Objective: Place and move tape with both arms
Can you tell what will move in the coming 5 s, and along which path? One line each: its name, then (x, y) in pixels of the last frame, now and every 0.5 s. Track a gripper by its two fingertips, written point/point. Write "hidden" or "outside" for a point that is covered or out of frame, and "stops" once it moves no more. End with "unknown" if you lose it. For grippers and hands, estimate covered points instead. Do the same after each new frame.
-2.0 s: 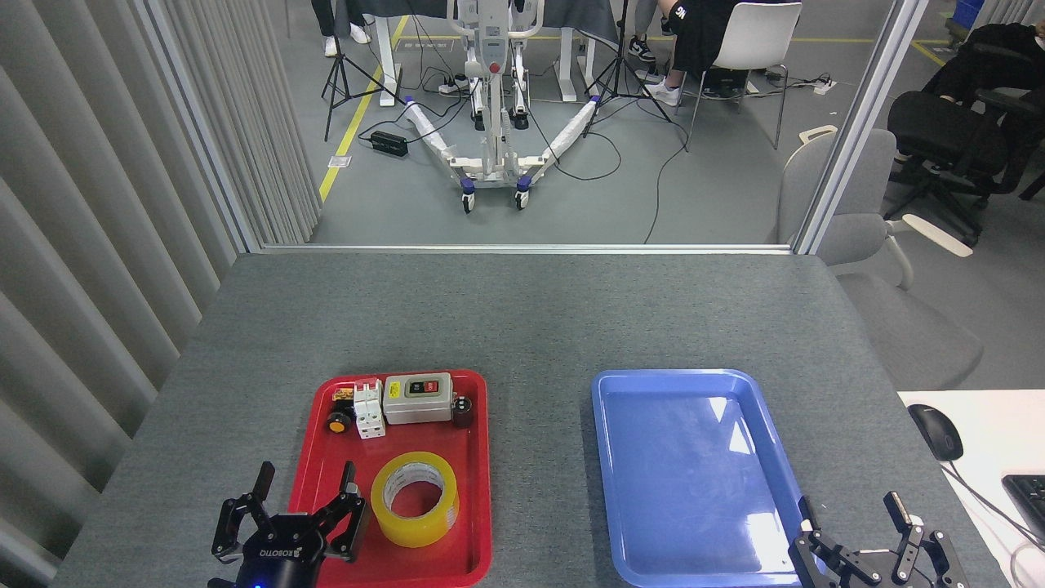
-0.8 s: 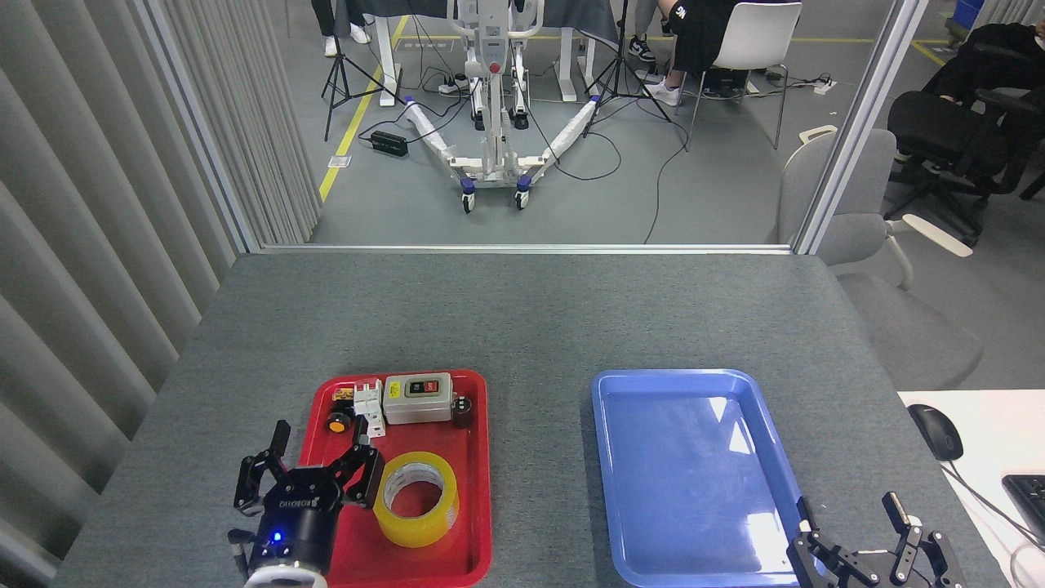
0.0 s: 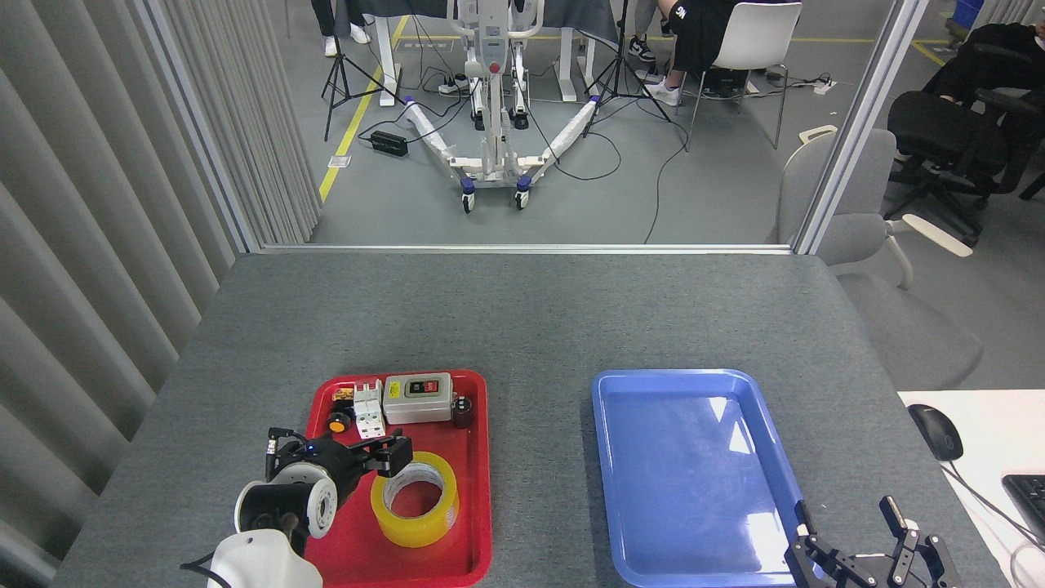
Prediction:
yellow tape roll: (415, 498) (415, 498) (415, 498) (415, 498) (416, 498) (421, 499) (427, 457) (472, 435) (559, 483) (601, 517) (600, 522)
robot's left gripper: (331, 437)/(396, 433) (355, 470)/(420, 465) (365, 477)/(428, 473) (341, 481)/(402, 482) (361, 476)/(394, 480) (393, 490)/(393, 490) (393, 436)/(393, 436) (444, 431)/(444, 431) (577, 501)/(577, 501) (600, 523)/(600, 523) (598, 527)/(598, 527)
robot's right gripper: (888, 500)/(805, 504) (881, 502)/(799, 506) (880, 504)/(798, 508) (878, 507)/(797, 511) (878, 508)/(797, 512) (875, 505)/(795, 510) (875, 506)/(794, 510) (874, 495)/(794, 500) (799, 448)/(729, 474) (799, 471)/(753, 502) (699, 508)/(672, 534)

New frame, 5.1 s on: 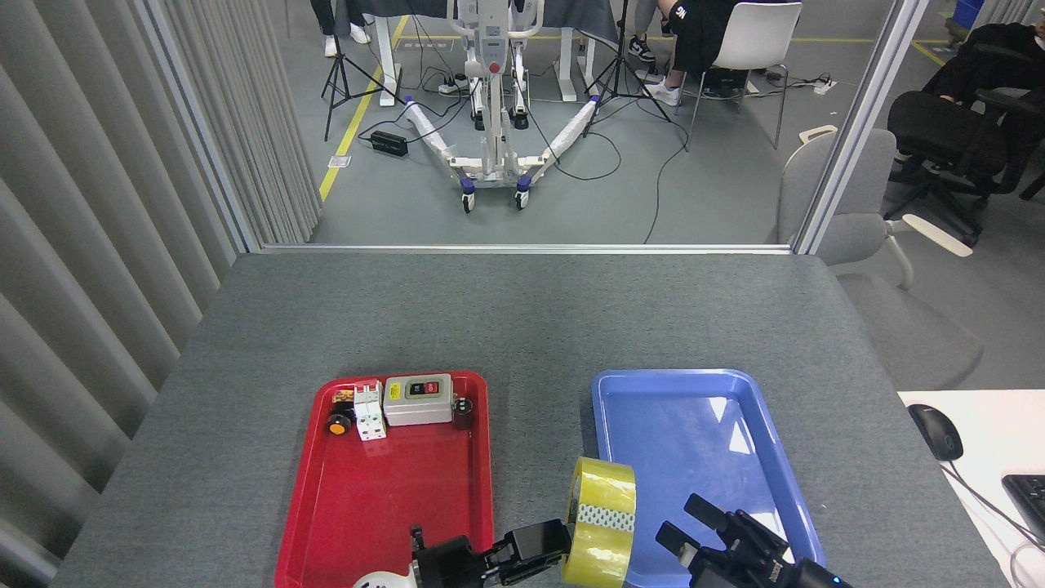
yellow tape roll: (599, 523) (591, 521) (583, 519) (573, 519) (558, 515) (546, 511) (533, 513) (518, 517) (502, 512) (520, 514) (626, 468)
robot's left gripper: (597, 527)/(597, 527) (590, 525)/(590, 525) (582, 523)/(582, 523) (573, 523)/(573, 523) (560, 519)/(560, 519) (549, 515)/(549, 515) (544, 518)/(545, 516) (524, 527)/(525, 512) (500, 518)/(500, 503) (422, 492)/(427, 483) (307, 410)/(346, 410)
robot's right gripper: (689, 500)/(664, 528) (632, 480)/(606, 517) (618, 453)/(587, 494) (592, 459)/(567, 491) (571, 473)/(555, 495) (555, 470)/(542, 488) (547, 473)/(539, 484) (535, 480)/(531, 485) (529, 482)/(528, 483) (539, 487)/(539, 487) (669, 454)/(669, 454)

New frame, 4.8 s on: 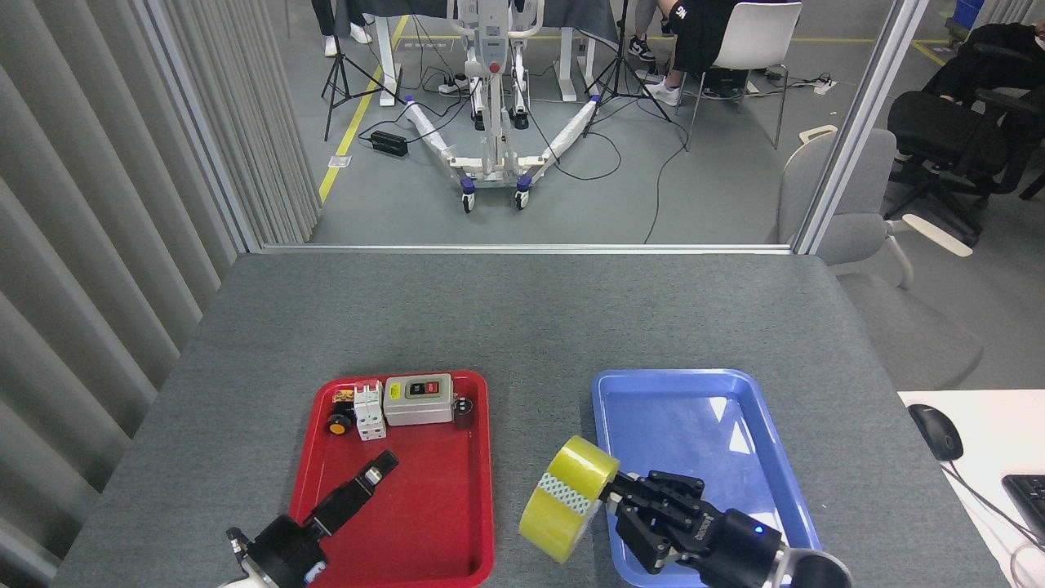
yellow tape roll: (568, 498) (690, 435) (711, 431) (705, 438) (697, 443) (694, 441) (694, 443) (692, 452) stops
robot's left gripper: (374, 460)/(389, 451) (295, 393)/(369, 413) (351, 422)/(419, 448) (327, 429)/(399, 448) (319, 420)/(391, 437) (320, 405)/(392, 422) (330, 412)/(399, 429) (326, 426)/(392, 432) (311, 427)/(377, 429) (278, 441)/(346, 437) (291, 436)/(360, 433)
robot's right gripper: (606, 474)/(606, 474) (729, 435)/(729, 435) (765, 429)/(764, 429) (732, 442)/(732, 442) (735, 454)/(730, 453) (737, 454)/(720, 451) (744, 458)/(714, 453) (749, 439)/(708, 436) (825, 403)/(755, 411) (857, 446)/(780, 452) (862, 456)/(782, 459)

